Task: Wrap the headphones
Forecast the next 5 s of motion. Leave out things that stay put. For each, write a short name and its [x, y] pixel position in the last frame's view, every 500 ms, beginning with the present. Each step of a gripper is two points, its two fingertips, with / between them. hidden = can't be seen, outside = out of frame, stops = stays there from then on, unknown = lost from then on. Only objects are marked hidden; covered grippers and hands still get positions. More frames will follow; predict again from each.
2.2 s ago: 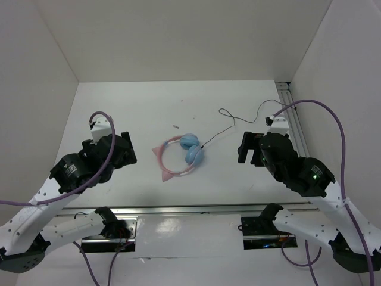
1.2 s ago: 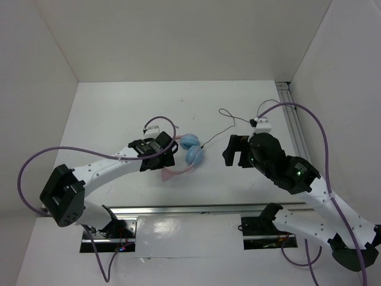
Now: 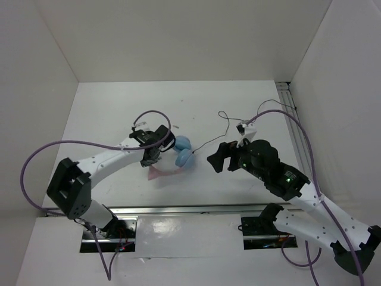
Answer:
pink and blue cat-ear headphones with cable: [170, 156] [131, 121] [122, 119] [123, 122] [125, 123] [167, 150] [184, 169] [185, 172] [184, 170] [182, 160] [171, 132]
robot's left gripper: [147, 161]/[147, 161] [100, 129]/[100, 129] [88, 126]/[88, 126] [90, 128]/[90, 128] [91, 128]/[91, 128] [147, 140]/[147, 140] [171, 157]/[171, 157] [170, 157]/[170, 157] [160, 150]/[160, 150] [163, 143]/[163, 143] [136, 124]/[136, 124]
robot's right gripper: [208, 157]/[226, 151] [180, 153]/[195, 137] [185, 133]/[200, 120] [185, 131]/[196, 120] [194, 122]/[194, 122] [196, 129]/[196, 129] [198, 143]/[198, 143] [201, 140]/[201, 140] [194, 138]/[194, 137] [179, 144]/[183, 136] [184, 147]/[184, 147]

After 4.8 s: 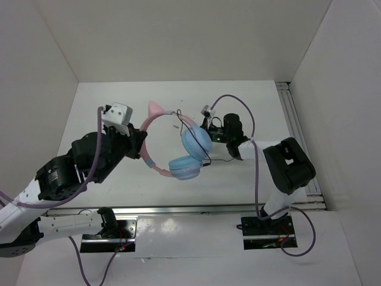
pink and blue cat-ear headphones with cable: [175, 143] [159, 119] [141, 107] [142, 112] [152, 120] [160, 134] [171, 157] [172, 170] [166, 162] [165, 149] [166, 141]
robot's left gripper: [145, 131]/[145, 131] [133, 120]/[133, 120] [109, 112]/[109, 112] [115, 121]/[115, 121] [125, 126]/[125, 126] [135, 134]/[135, 134] [148, 150]/[148, 150] [151, 158]/[151, 158] [142, 151]/[142, 151] [134, 140]/[134, 140] [137, 135]/[137, 135]
robot's right gripper: [185, 143]/[188, 137] [183, 153]/[183, 153] [178, 164]/[178, 164] [169, 166]/[169, 166] [178, 145]/[178, 145] [182, 125]/[182, 125] [202, 108]/[202, 108] [209, 107]/[209, 107] [208, 110]/[208, 110] [191, 122]/[191, 122] [176, 143]/[177, 142]

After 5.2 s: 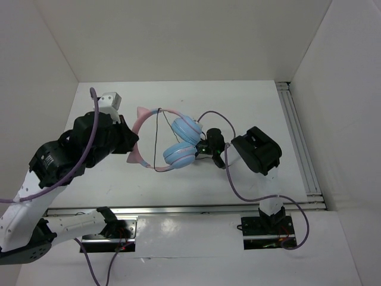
pink and blue cat-ear headphones with cable: [166, 139] [156, 118] [149, 114] [148, 119] [148, 125] [145, 127] [142, 125] [142, 126] [146, 135] [153, 149] [161, 151]
robot's left gripper: [136, 136]/[136, 136] [126, 119]/[126, 119] [123, 124]/[123, 124] [121, 128]/[121, 128] [124, 131]/[124, 131] [119, 133]/[119, 133] [117, 133]/[117, 133] [117, 135]/[117, 135] [124, 136]/[124, 136] [128, 149]/[128, 149] [139, 150]/[139, 150]
robot's right gripper: [176, 152]/[177, 152] [178, 166]/[178, 166] [162, 179]/[162, 179] [153, 177]/[153, 177] [173, 152]/[173, 152] [167, 155]/[167, 155] [157, 177]/[157, 177] [148, 176]/[148, 176] [150, 156]/[150, 156] [171, 136]/[171, 136] [180, 127]/[180, 127]

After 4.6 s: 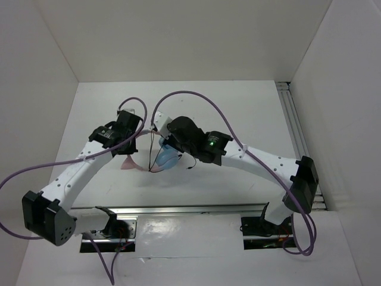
pink and blue cat-ear headphones with cable: [153, 151] [164, 151] [166, 149] [164, 149] [162, 144] [162, 140] [161, 139] [161, 136] [160, 133] [167, 129] [176, 128]
robot's left gripper: [128, 150]/[128, 150] [140, 149]/[140, 149] [143, 144]/[143, 144] [139, 143]/[139, 143] [136, 139]/[136, 139] [134, 135]/[134, 135] [134, 135]/[134, 135] [135, 137]/[135, 137] [134, 135]/[134, 135] [141, 134]/[141, 134] [154, 136]/[154, 136]
robot's right gripper: [175, 136]/[175, 136] [181, 126]/[181, 126] [182, 122]/[183, 120] [175, 130]/[179, 125] [169, 139]/[173, 133] [170, 141]/[172, 138] [175, 141]/[178, 137] [175, 136]/[176, 135] [180, 140]/[180, 139] [177, 145]/[177, 144] [179, 149]/[180, 149]

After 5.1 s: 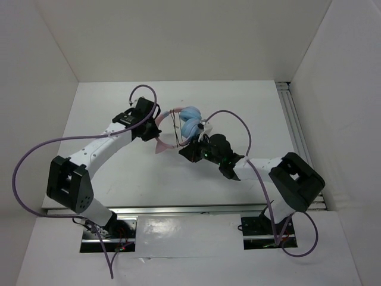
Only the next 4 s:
pink and blue cat-ear headphones with cable: [178, 128] [181, 137] [185, 135] [200, 131] [221, 128] [236, 126] stops
robot's left gripper: [156, 135]/[156, 135] [161, 143]/[161, 143] [167, 143]/[167, 143] [176, 138]/[176, 138] [202, 134]/[202, 134] [218, 132]/[219, 131] [203, 132]/[218, 128] [161, 115]/[183, 111] [79, 160]/[100, 156]
robot's right gripper: [179, 151]/[180, 151] [183, 156]/[184, 155] [183, 158]/[185, 157] [179, 160]/[192, 157] [207, 141]/[226, 143] [218, 146]/[237, 148] [216, 147]/[236, 148] [222, 139]/[244, 138] [243, 142]/[264, 139]

